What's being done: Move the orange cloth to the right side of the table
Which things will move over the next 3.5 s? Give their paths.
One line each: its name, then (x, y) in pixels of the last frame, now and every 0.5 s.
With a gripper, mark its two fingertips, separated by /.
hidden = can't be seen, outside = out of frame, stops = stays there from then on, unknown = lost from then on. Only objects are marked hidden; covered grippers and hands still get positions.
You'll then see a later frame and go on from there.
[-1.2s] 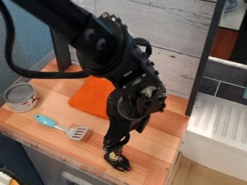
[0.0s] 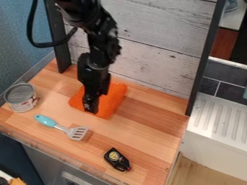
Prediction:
orange cloth: (99, 96) (99, 96) (99, 96) (99, 95) (116, 101) (140, 110) (151, 125) (153, 134)
black robot gripper: (87, 111)/(95, 113) (81, 104)/(89, 105) (79, 104)/(87, 104) (82, 108)/(89, 108) (99, 112)/(106, 113) (120, 120)/(127, 122) (130, 135)/(138, 137) (129, 137)/(138, 139)

